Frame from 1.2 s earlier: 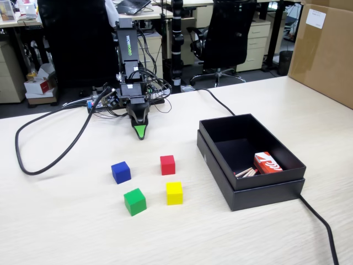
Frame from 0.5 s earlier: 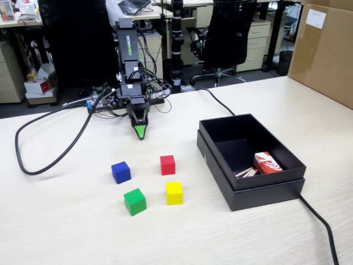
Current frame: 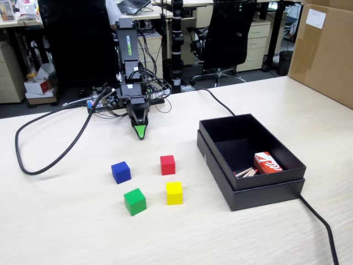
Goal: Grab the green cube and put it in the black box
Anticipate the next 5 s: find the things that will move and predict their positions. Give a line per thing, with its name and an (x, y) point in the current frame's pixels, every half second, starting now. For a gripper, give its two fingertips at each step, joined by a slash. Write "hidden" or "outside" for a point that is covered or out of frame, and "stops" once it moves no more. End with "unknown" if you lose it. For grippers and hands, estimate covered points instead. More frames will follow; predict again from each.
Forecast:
green cube: (135, 202) (135, 202) (135, 202) (135, 202) (135, 202) (135, 202) (135, 202) (135, 202) (135, 202) (134, 184) (132, 164)
black robot gripper: (141, 139)/(141, 124) (141, 139)/(141, 124) (140, 136)/(140, 124) (140, 132)/(139, 124) (136, 126)/(137, 122) (128, 130)/(134, 128) (123, 164)/(136, 165) (128, 196)/(144, 202) (131, 200)/(148, 208) (130, 184)/(143, 192) (128, 166)/(137, 174)

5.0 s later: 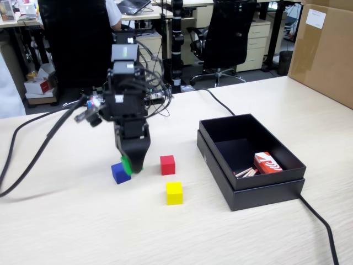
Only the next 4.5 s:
green cube: (132, 163) (201, 102) (234, 144) (232, 157) stops
black robot gripper: (128, 165)/(137, 173) (197, 108)/(211, 107) (229, 145)/(244, 149) (228, 156)/(243, 161) (200, 146)/(211, 145) (173, 136)/(180, 130) (146, 126)/(148, 115) (143, 139)/(143, 126) (146, 139)/(146, 124) (147, 139)/(147, 124)

